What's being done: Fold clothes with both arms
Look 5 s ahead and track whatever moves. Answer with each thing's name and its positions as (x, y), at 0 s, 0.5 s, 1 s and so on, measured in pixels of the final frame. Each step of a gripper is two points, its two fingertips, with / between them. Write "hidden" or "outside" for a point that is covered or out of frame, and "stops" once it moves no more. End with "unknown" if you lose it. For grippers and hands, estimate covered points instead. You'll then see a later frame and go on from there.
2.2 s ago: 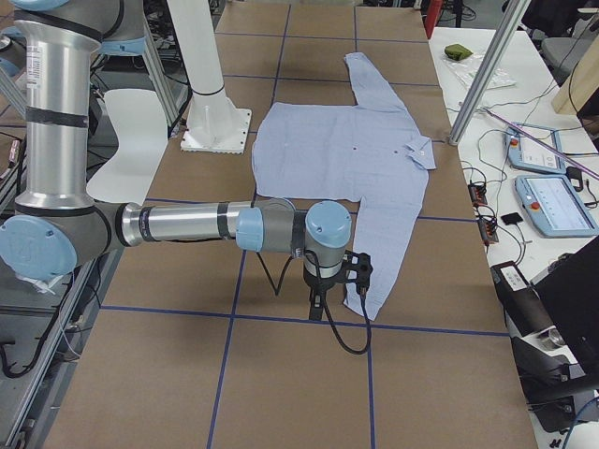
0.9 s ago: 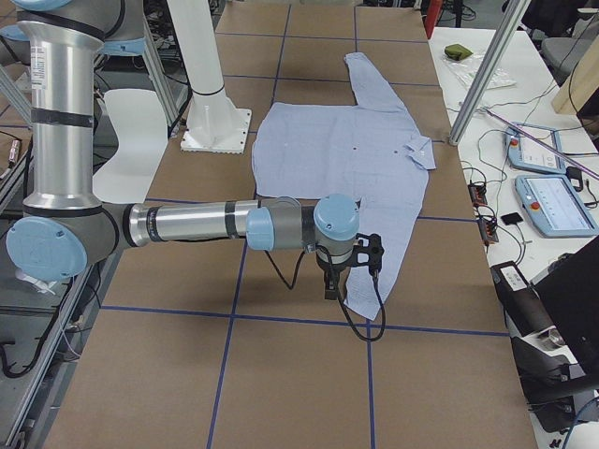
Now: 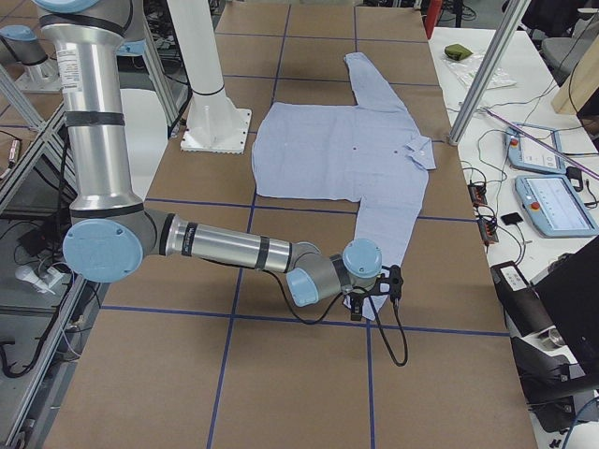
robot's right gripper: (356, 282)/(355, 312) (355, 283)/(355, 312) (349, 287)/(349, 311) (347, 290)/(347, 311) (349, 292)/(349, 310) (350, 297)/(350, 315) (349, 298)/(349, 315) (347, 298)/(347, 313) (348, 300)/(348, 310) (350, 302)/(350, 308) (358, 294)/(358, 294)

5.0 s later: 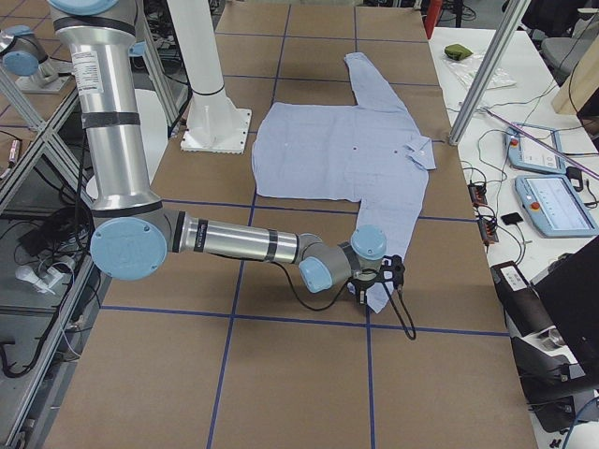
light blue long-sleeved shirt: (352, 164) (350, 159) (348, 154) (347, 150) stops
robot's left gripper: outside outside outside outside outside outside outside outside/(357, 7) (354, 29)/(356, 33) (351, 46)/(355, 50) (351, 50)/(355, 54)
robot's right gripper: (359, 292)/(359, 293) (377, 245)/(377, 245) (393, 166)/(393, 166) (395, 106)/(395, 106) (388, 100)/(388, 101) (375, 107)/(377, 110) (367, 98)/(374, 111) (367, 99)/(374, 114) (365, 119)/(370, 136) (360, 134)/(368, 152) (358, 138)/(365, 156)

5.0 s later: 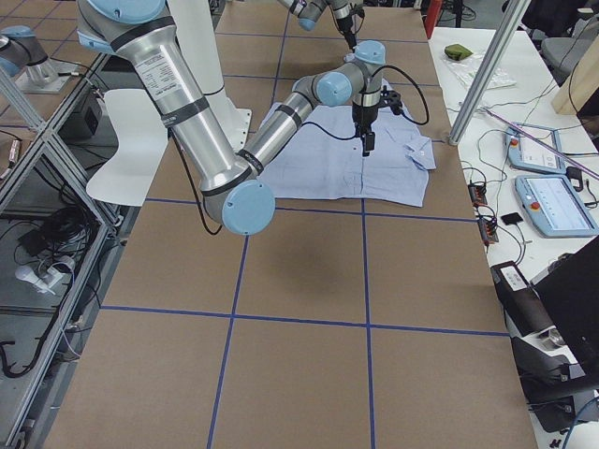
robot's left gripper: (352, 50)/(355, 54) (352, 52)/(355, 56) (352, 54)/(354, 57) (353, 55)/(353, 56) (353, 56)/(353, 56) (365, 54)/(365, 54) (381, 51)/(381, 51) (394, 57)/(394, 57) (390, 74)/(390, 74) (386, 83)/(386, 83) (384, 98)/(384, 98)
robot's right gripper: (358, 138)/(365, 156) (358, 138)/(365, 156) (358, 137)/(365, 155) (358, 137)/(365, 155) (355, 141)/(362, 159) (348, 161)/(355, 179) (338, 186)/(345, 207) (334, 200)/(340, 223) stops

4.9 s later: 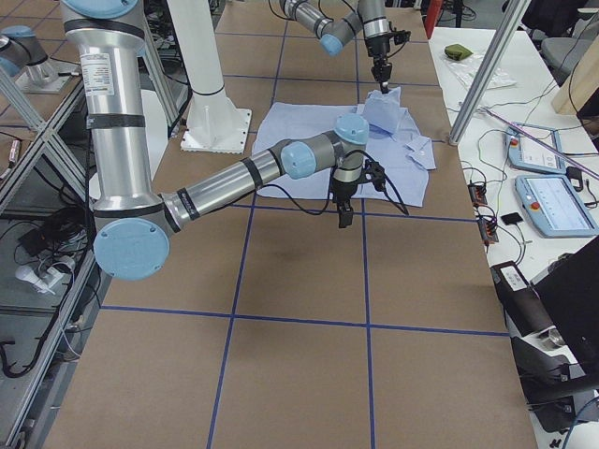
robot's left gripper: (385, 95)/(385, 95) (383, 107)/(383, 107) (382, 116)/(382, 116) (378, 119)/(378, 119) (376, 127)/(376, 127) (361, 146)/(361, 146) (352, 148)/(356, 147) (356, 133)/(362, 132) (348, 107)/(351, 109) (334, 82)/(335, 86) (332, 79)/(333, 83)
robot's right gripper: (336, 203)/(342, 227) (336, 204)/(343, 227) (337, 206)/(343, 229) (337, 210)/(343, 233) (338, 209)/(344, 232) (340, 206)/(346, 229) (340, 203)/(347, 227) (344, 191)/(348, 215) (339, 173)/(340, 196) (309, 163)/(306, 184) (279, 167)/(275, 186)

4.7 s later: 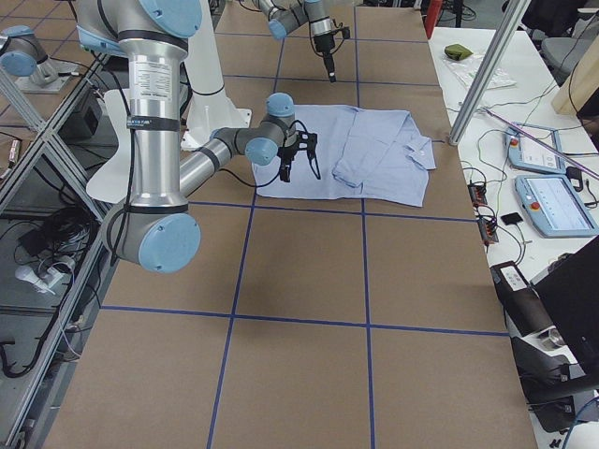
robot's left gripper: (332, 80)/(334, 83) (332, 80)/(333, 83) (331, 80)/(332, 84) (331, 81)/(332, 85) (331, 81)/(333, 85) (331, 82)/(333, 85) (331, 82)/(333, 86) (330, 83)/(331, 88) (305, 93)/(308, 99) (282, 98)/(285, 107) (280, 100)/(282, 110)
robot's right gripper: (292, 162)/(288, 182) (275, 175)/(270, 193) (269, 182)/(265, 198) (266, 185)/(261, 199) (265, 189)/(261, 201) (264, 192)/(261, 200) (263, 194)/(263, 194) (264, 186)/(264, 186) (272, 176)/(272, 176) (275, 172)/(275, 172) (276, 171)/(276, 171)

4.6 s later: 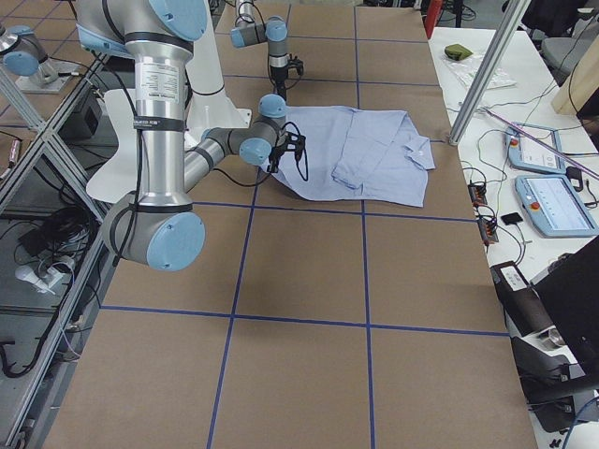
light blue long-sleeved shirt: (344, 153) (344, 153) (344, 153) (344, 153) (344, 153) (344, 153) (344, 153) (344, 152) (343, 147) (344, 143) (342, 141)
robot's left gripper: (281, 99)/(283, 108) (280, 100)/(282, 110) (280, 102)/(282, 110) (280, 103)/(282, 110) (280, 104)/(281, 111) (280, 106)/(281, 109) (280, 107)/(280, 107) (280, 105)/(280, 105) (279, 90)/(279, 90) (279, 80)/(279, 80) (284, 76)/(284, 76)
robot's right gripper: (275, 172)/(275, 172) (277, 171)/(277, 171) (278, 171)/(277, 171) (279, 172)/(279, 172) (280, 172)/(280, 172) (280, 173)/(280, 173) (280, 174)/(280, 174) (281, 172)/(281, 172) (283, 160)/(283, 160) (284, 149)/(284, 150) (285, 151)/(285, 151)

